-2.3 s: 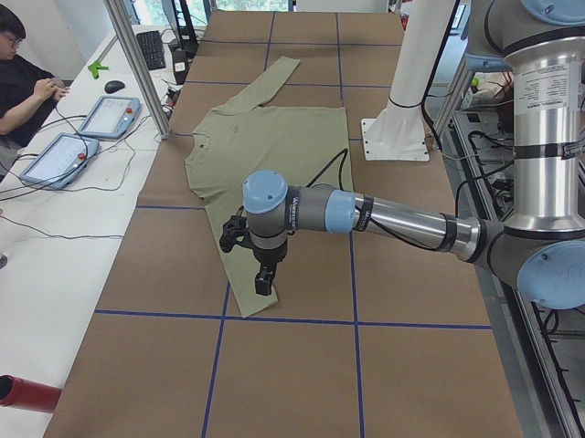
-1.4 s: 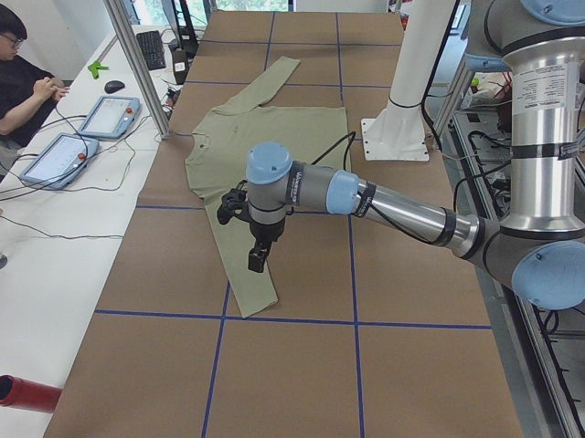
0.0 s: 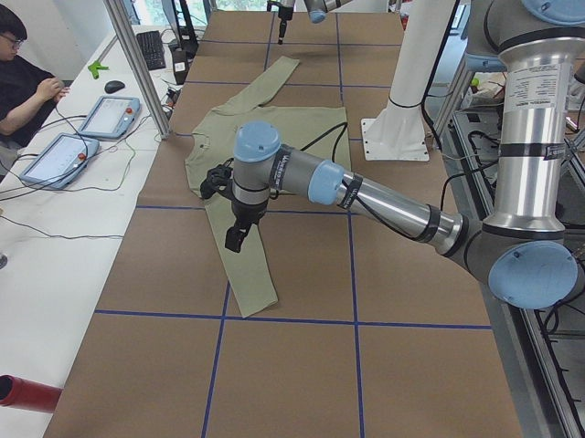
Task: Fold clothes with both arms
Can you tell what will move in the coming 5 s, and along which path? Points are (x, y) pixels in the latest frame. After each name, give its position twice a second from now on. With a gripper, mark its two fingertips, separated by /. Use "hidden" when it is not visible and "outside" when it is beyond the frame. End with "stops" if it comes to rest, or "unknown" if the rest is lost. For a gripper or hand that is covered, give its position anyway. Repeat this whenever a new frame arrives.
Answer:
robot's right gripper: (280, 43)/(281, 38) (278, 58)/(279, 53) (279, 59)/(280, 54) (280, 60)/(281, 54) (281, 60)/(281, 55) (281, 59)/(281, 58) (278, 56)/(279, 56) (272, 43)/(272, 42) (259, 50)/(260, 50) (240, 77)/(240, 77) (240, 113)/(240, 112)

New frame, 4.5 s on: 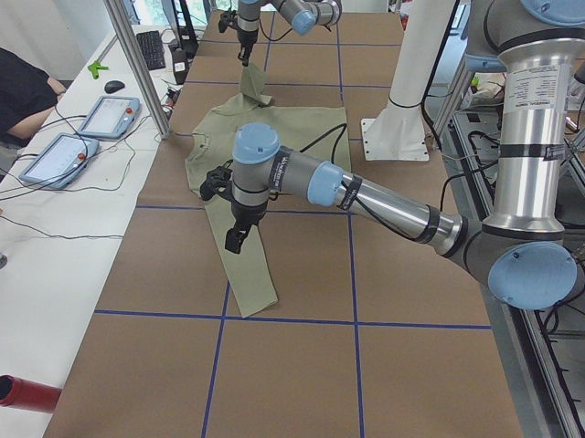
robot's left gripper: (236, 252)/(254, 226) (237, 254)/(254, 228) (237, 256)/(254, 230) (238, 253)/(255, 227) (216, 252)/(236, 228) (219, 280)/(236, 253) (247, 300)/(259, 274) (248, 314)/(255, 291) (241, 317)/(248, 295) (243, 318)/(249, 298) (245, 320)/(251, 300)
robot's right gripper: (240, 76)/(240, 75) (240, 112)/(240, 111) (238, 127)/(238, 127) (232, 135)/(235, 125) (224, 126)/(229, 110) (213, 96)/(216, 83) (215, 64)/(216, 53) (219, 59)/(220, 48) stops

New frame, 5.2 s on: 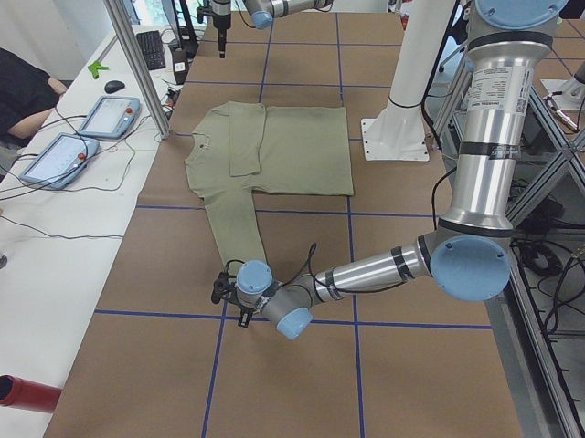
olive long-sleeved shirt: (260, 169) (260, 168) (260, 166) (260, 165) (263, 159) (266, 154) (268, 151) stops
robot's left gripper: (246, 321)/(252, 302) (247, 318)/(251, 306) (248, 302)/(248, 301) (240, 259)/(240, 258) (229, 182)/(229, 181) (232, 119)/(232, 118) (244, 102)/(244, 101) (260, 104)/(260, 103) (262, 108)/(260, 95) (264, 123)/(264, 107) (282, 150)/(283, 131)
robot's right gripper: (222, 58)/(222, 48) (222, 58)/(222, 48) (222, 58)/(222, 48) (222, 58)/(222, 47) (222, 58)/(223, 47) (223, 58)/(223, 48) (223, 58)/(223, 48) (224, 59)/(224, 48) (225, 60)/(225, 50) (245, 68)/(246, 59) (289, 79)/(293, 71)

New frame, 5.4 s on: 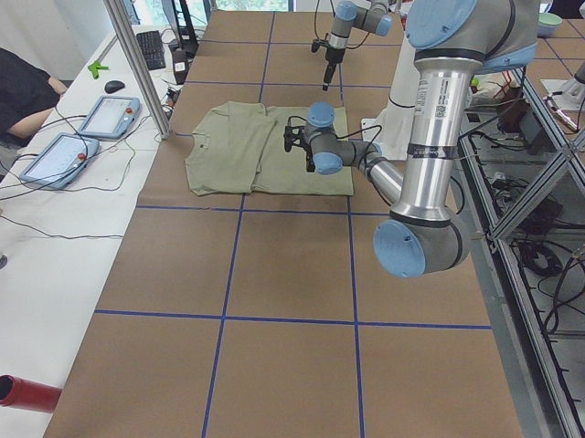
robot's left gripper: (306, 168)/(306, 147) (336, 183)/(334, 163) (345, 189)/(342, 172) (353, 194)/(349, 178) (355, 198)/(352, 182) (354, 195)/(351, 182) (350, 189)/(349, 185) (350, 180)/(350, 179) (352, 169)/(352, 168) stops
robot's right gripper: (323, 90)/(326, 82) (333, 91)/(337, 85) (334, 91)/(337, 85) (334, 91)/(337, 85) (334, 91)/(337, 85) (333, 90)/(337, 85) (333, 90)/(337, 85) (335, 91)/(340, 85) (340, 96)/(348, 91) (342, 108)/(350, 102) (340, 110)/(348, 105)

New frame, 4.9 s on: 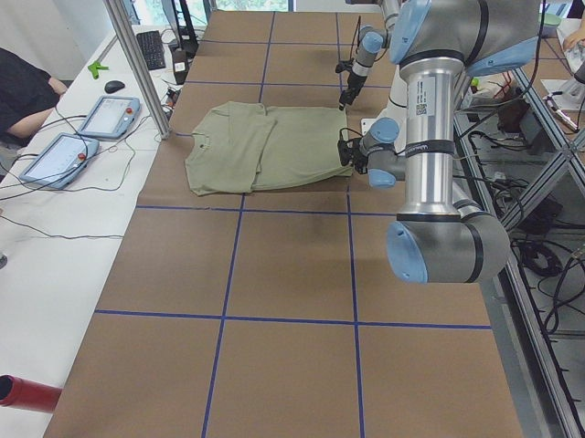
olive long-sleeved shirt: (268, 148) (268, 148) (268, 148) (270, 147) (276, 143) (282, 139) (284, 138) (278, 140) (272, 143) (267, 145) (265, 146)
robot's left gripper: (352, 165)/(352, 164) (352, 164)/(352, 164) (352, 164)/(352, 163) (352, 163)/(352, 163) (354, 160)/(354, 159) (367, 124)/(367, 123) (352, 110)/(352, 110) (313, 119)/(313, 119) (273, 131)/(273, 131) (243, 155)/(243, 155) (228, 179)/(228, 179)
robot's right gripper: (341, 110)/(349, 104) (339, 111)/(347, 105) (338, 111)/(344, 107) (338, 111)/(342, 108) (340, 104)/(340, 104) (351, 70)/(351, 69) (340, 58)/(340, 58) (305, 67)/(305, 66) (280, 74)/(281, 74) (256, 93)/(256, 93) (240, 96)/(240, 95)

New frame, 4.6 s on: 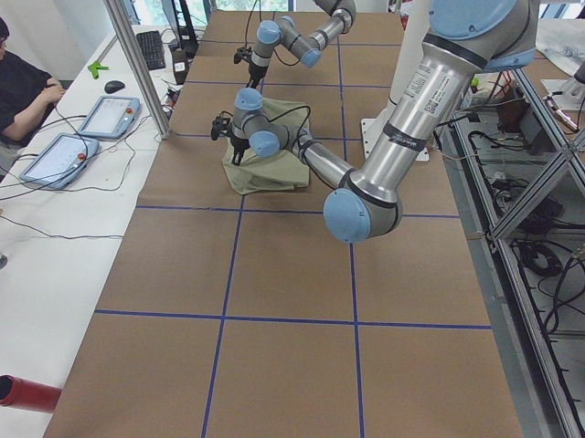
olive long-sleeved shirt: (266, 146) (265, 146) (264, 147) (264, 147) (263, 148) (263, 148) (263, 148) (263, 148) (261, 151) (253, 158) (242, 168)
robot's left gripper: (238, 163)/(238, 163) (228, 181)/(228, 180) (227, 182)/(227, 181) (227, 182)/(231, 172) (249, 180)/(255, 161) (288, 185)/(291, 165) (292, 192)/(295, 173) (293, 184)/(293, 181) (291, 183)/(291, 182) (245, 203)/(246, 202) (195, 210)/(196, 209)
robot's right gripper: (251, 96)/(251, 95) (238, 95)/(239, 95) (237, 96)/(237, 96) (235, 99)/(239, 92) (231, 96)/(237, 84) stops

